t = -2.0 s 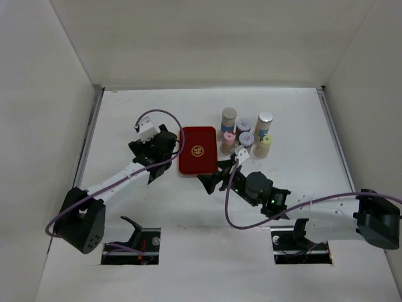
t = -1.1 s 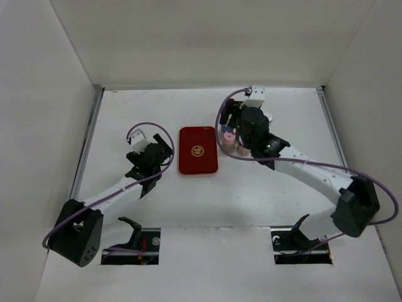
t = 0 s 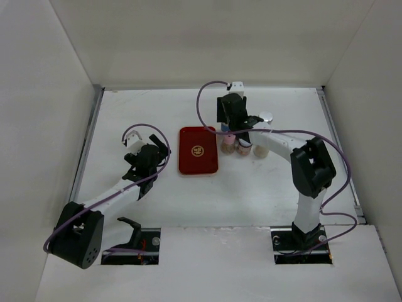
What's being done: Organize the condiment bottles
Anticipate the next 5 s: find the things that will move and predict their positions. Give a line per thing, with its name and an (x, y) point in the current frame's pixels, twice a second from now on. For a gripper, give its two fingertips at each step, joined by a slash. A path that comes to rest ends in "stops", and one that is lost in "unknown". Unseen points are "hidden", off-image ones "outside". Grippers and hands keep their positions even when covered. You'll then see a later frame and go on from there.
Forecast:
tall grey-lid blue-label bottle: (228, 121) (206, 118) (192, 127) (188, 128) stops
pink-cap shaker bottle: (228, 143) (228, 143) hidden hidden (228, 143) (228, 143) (227, 141) (217, 133) (205, 132) stops
robot's right gripper: (221, 112)/(235, 111) (195, 111)/(209, 108) (184, 117)/(197, 114) (178, 119)/(194, 115) (203, 109)/(218, 107) (222, 128)/(239, 127) (223, 136)/(234, 135) (210, 121)/(221, 120) (200, 126)/(211, 124) (202, 124)/(217, 122) (237, 131)/(257, 133)

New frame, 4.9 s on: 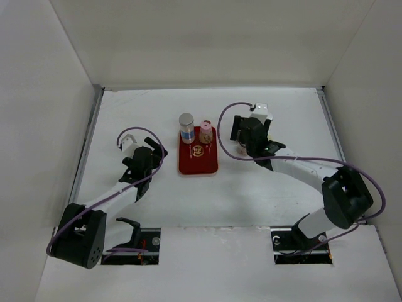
white-lid reddish sauce jar: (245, 144) (245, 144) (223, 143) (194, 146) (190, 146) stops
yellow-cap shaker bottle: (263, 146) (263, 146) (263, 146) (263, 146) (263, 146) (263, 146) (254, 144) (234, 141) (213, 143) (205, 145) (205, 145)
robot's right gripper: (235, 129)/(254, 131) (237, 139)/(253, 141) (233, 138)/(248, 138) (188, 144)/(202, 140) (180, 143)/(196, 139) (235, 122)/(254, 125) (257, 135)/(275, 140) (245, 136)/(257, 138) (202, 133)/(213, 132) (198, 137)/(216, 134) (237, 117)/(256, 120)

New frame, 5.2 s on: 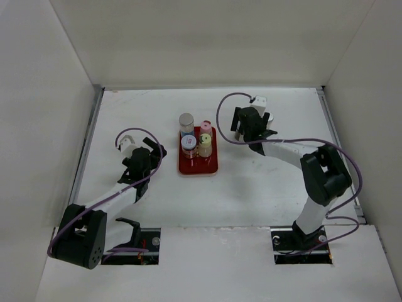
white-lid dark sauce jar: (242, 130) hidden (222, 149) (210, 160) (210, 160) (210, 160) (210, 160) (210, 160) (210, 160) hidden (210, 160)
tall silver-lid blue-label bottle: (263, 126) (263, 126) (263, 126) (263, 126) (263, 126) (263, 126) (263, 126) (232, 129) (193, 146) (190, 156) (189, 156)
robot's right gripper: (238, 122)/(256, 125) (236, 125)/(250, 127) (214, 144)/(229, 143) (201, 157)/(216, 154) (210, 138)/(230, 135) (261, 108)/(281, 114) (259, 113)/(273, 116) (222, 110)/(237, 109) (180, 141)/(193, 135) (180, 147)/(193, 141) (184, 146)/(204, 137)

